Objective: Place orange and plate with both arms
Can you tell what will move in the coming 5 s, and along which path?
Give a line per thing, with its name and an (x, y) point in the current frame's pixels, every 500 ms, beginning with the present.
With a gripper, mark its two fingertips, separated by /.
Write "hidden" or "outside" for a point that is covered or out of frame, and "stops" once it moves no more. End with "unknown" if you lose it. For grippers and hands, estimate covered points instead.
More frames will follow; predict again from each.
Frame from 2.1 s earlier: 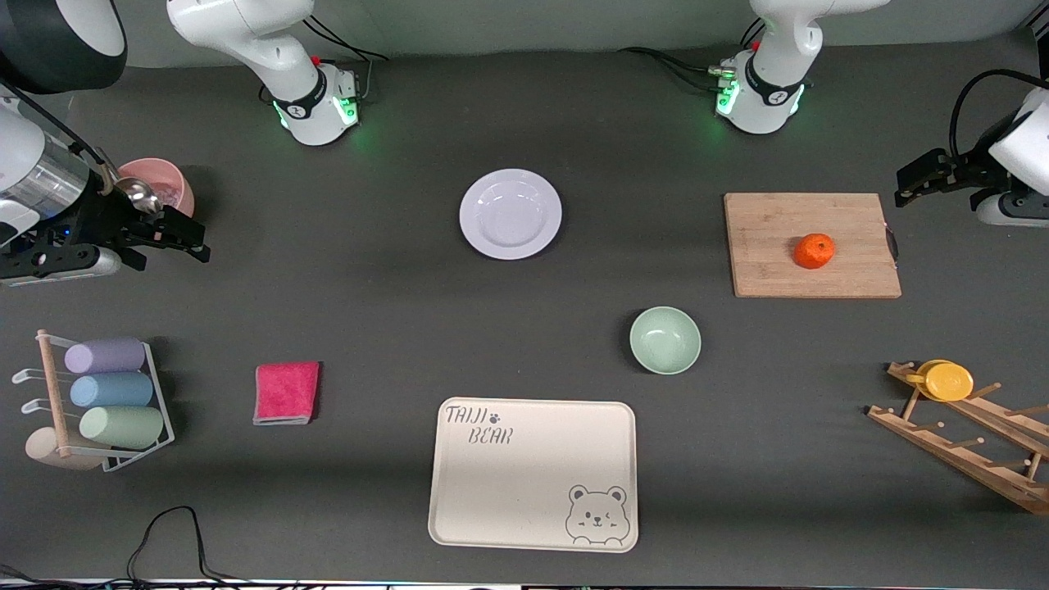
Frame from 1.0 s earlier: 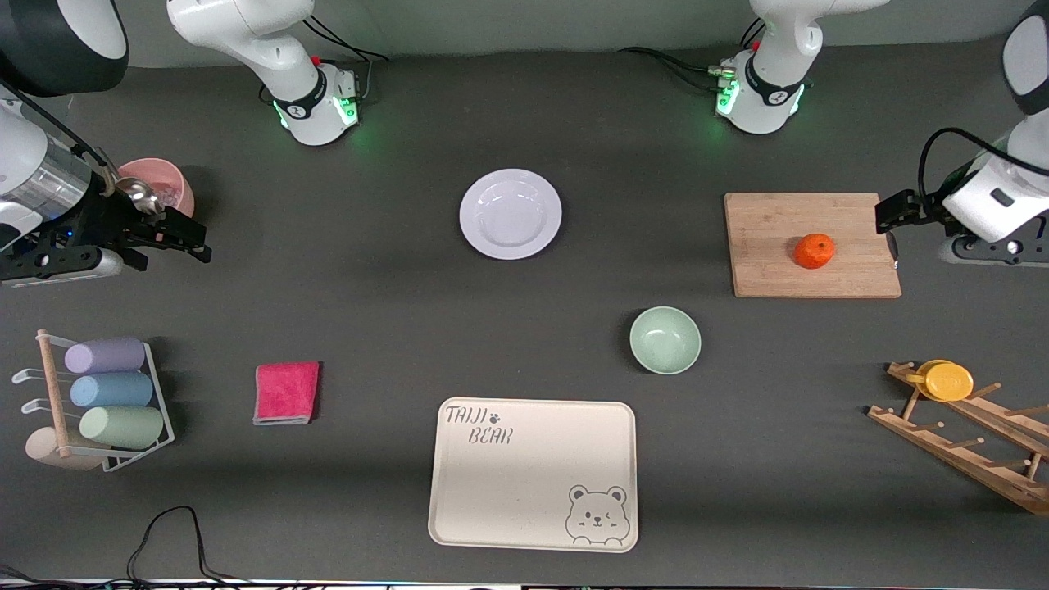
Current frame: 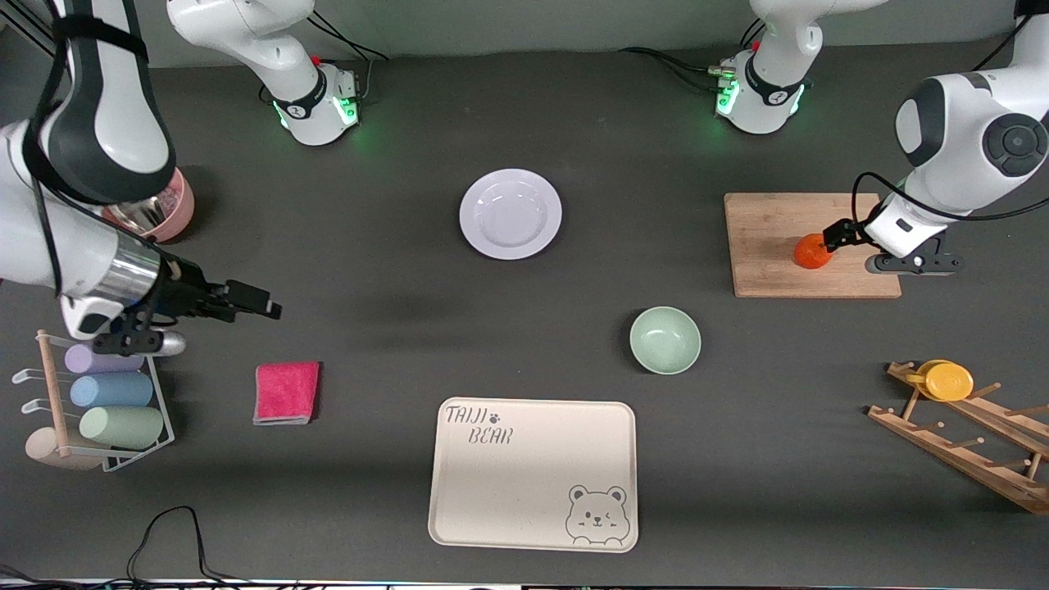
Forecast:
orange: (813, 251) (813, 251) (813, 251) (813, 251) (813, 251) (785, 235) (746, 213) (632, 176) (577, 176) (549, 191) (520, 205)
robot's left gripper: (831, 248)/(881, 248) (815, 246)/(862, 246) (804, 247)/(849, 247) (798, 253)/(841, 252) (801, 255)/(832, 254) (793, 252)/(825, 252) (742, 218)/(780, 215) (610, 174)/(645, 163) (522, 165)/(551, 150) (499, 193)/(524, 176) (501, 214)/(523, 196)
robot's right gripper: (237, 316)/(279, 314) (295, 325)/(323, 328) (339, 309)/(347, 310) (364, 279)/(362, 280) (399, 252)/(392, 247) (413, 244)/(411, 230) (422, 244)/(421, 229) (430, 238)/(428, 225) (430, 237)/(429, 225) (435, 237)/(434, 225) (441, 236)/(440, 225)

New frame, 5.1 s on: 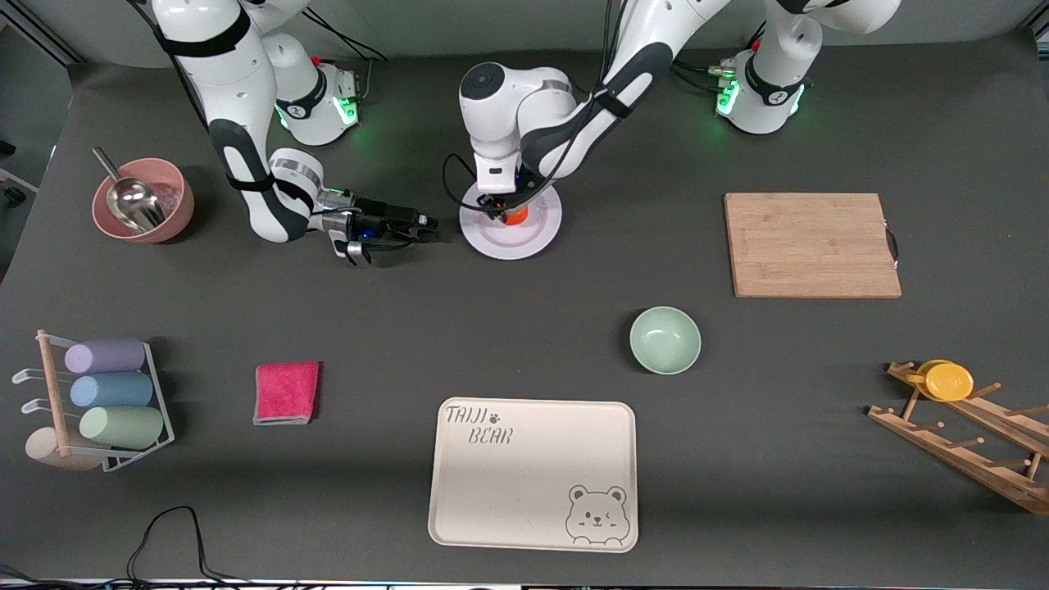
orange: (515, 208) (515, 208) (515, 208) (515, 208) (515, 208) (515, 208) (515, 208) (515, 207) (516, 206) (520, 211) (512, 249)
pale lavender plate: (510, 213) (510, 213) (510, 213) (510, 213) (510, 213) (510, 213) (510, 213) (510, 212) (513, 213) (516, 218) (508, 255)
robot's left gripper: (502, 217)/(524, 198) (503, 214)/(525, 196) (499, 225)/(531, 201) (528, 260)/(566, 236) (606, 282)/(655, 264) (711, 293)/(772, 279) (769, 292)/(836, 280) (816, 268)/(887, 258) (841, 254)/(911, 247) (866, 238)/(936, 235) (875, 238)/(945, 236)
robot's right gripper: (441, 237)/(440, 225) (441, 238)/(440, 226) (442, 238)/(441, 226) (454, 236)/(455, 223) (459, 235)/(461, 220) (463, 235)/(467, 219) (472, 233)/(476, 217) (476, 229)/(477, 224) (476, 227)/(477, 226) (480, 230)/(480, 229) (468, 265)/(468, 265)

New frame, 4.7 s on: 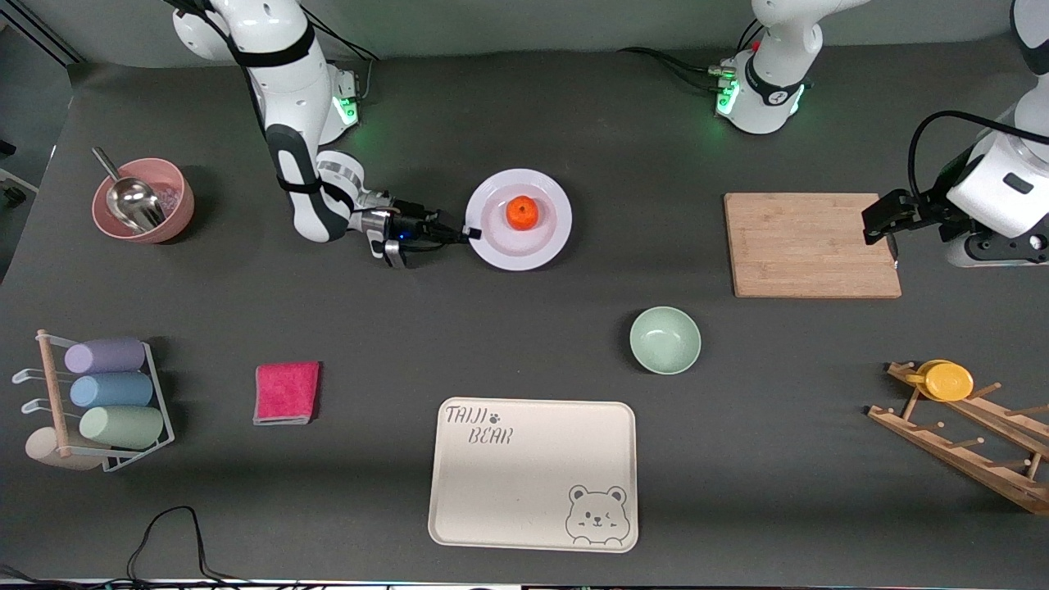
orange: (521, 213) (507, 266) (493, 318) (493, 399) (508, 461) (520, 483) stops
pale lavender plate: (518, 220) (503, 271) (488, 323) (486, 400) (502, 457) (515, 475) stops
robot's right gripper: (482, 236)/(482, 235) (460, 280)/(460, 279) (438, 340)/(438, 340) (436, 418)/(436, 418) (451, 475)/(451, 476) (467, 481)/(467, 481) (472, 477)/(473, 478) (467, 478)/(472, 482) (442, 485)/(454, 486) (390, 476)/(415, 472) (320, 433)/(357, 427)

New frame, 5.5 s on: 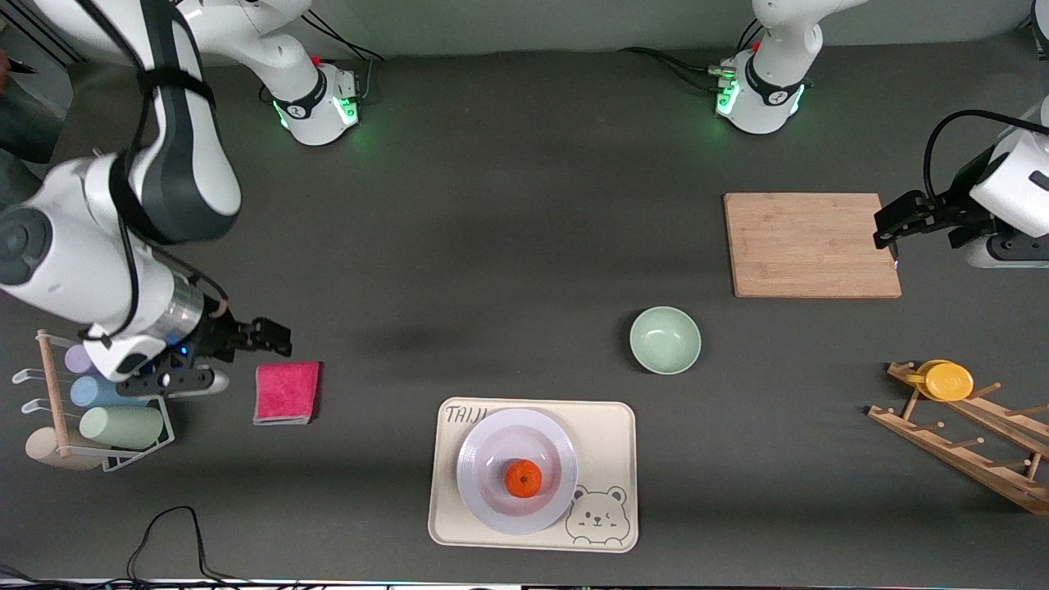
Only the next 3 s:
robot's right gripper: (235, 357)/(288, 352) (193, 297)/(251, 294) (161, 288)/(217, 290) (147, 284)/(203, 286) (157, 252)/(211, 251) (154, 252)/(208, 251) (148, 251)/(201, 251)

